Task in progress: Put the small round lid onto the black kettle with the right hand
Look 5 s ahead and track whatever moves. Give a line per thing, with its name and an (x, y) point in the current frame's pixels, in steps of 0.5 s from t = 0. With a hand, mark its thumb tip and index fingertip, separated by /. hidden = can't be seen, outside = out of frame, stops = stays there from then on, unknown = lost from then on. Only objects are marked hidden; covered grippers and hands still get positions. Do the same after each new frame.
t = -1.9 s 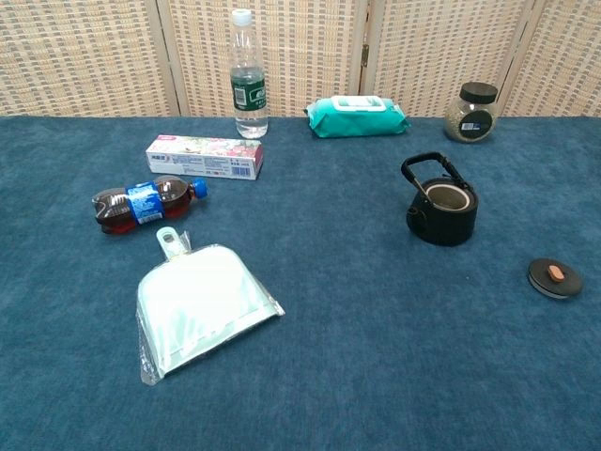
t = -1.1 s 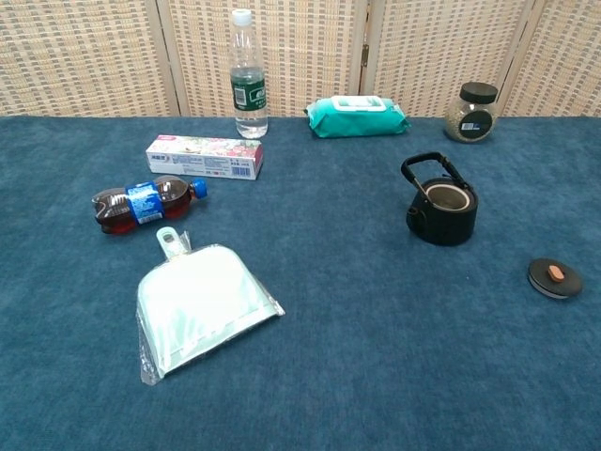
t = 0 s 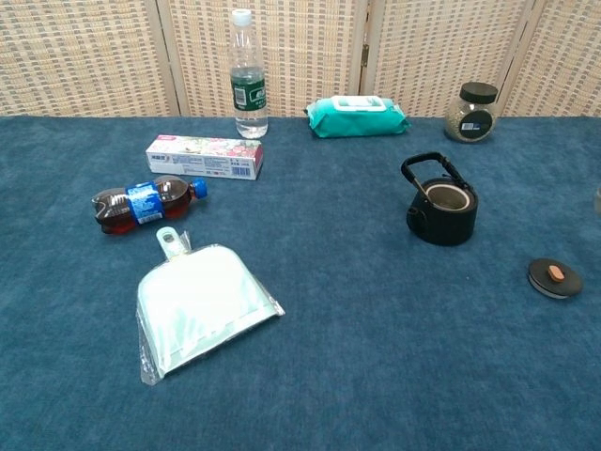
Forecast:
small round black lid with brown knob: (555, 278) (555, 278) (555, 278) (555, 278) (555, 278) (554, 277) (551, 266) (544, 222) (513, 177) (474, 171) (460, 179)
right robot hand: (599, 254)/(599, 210) (599, 287)/(583, 241) (596, 296)/(565, 247) (582, 301)/(552, 253) (568, 305)/(538, 256) (558, 301)/(535, 257) (553, 286)/(534, 247) (546, 241)/(527, 204) (514, 196)/(498, 161) (475, 189)/(463, 156) (459, 197)/(448, 165)

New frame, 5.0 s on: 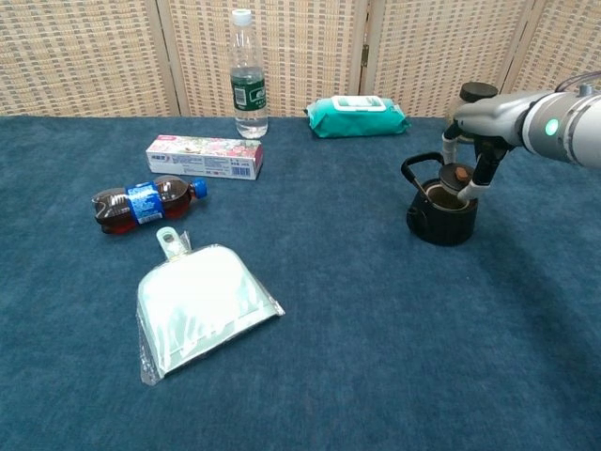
small round black lid with brown knob: (460, 179) (455, 185) (451, 191) stops
right robot hand: (459, 197)/(448, 165) (455, 202)/(444, 170) (455, 207)/(443, 172) (461, 204)/(444, 166) (482, 192)/(468, 171) (489, 199)/(478, 185) (487, 203)/(477, 193) (483, 198)/(474, 190) (477, 204)/(469, 194) (492, 205)/(482, 193) (540, 184)/(528, 167)

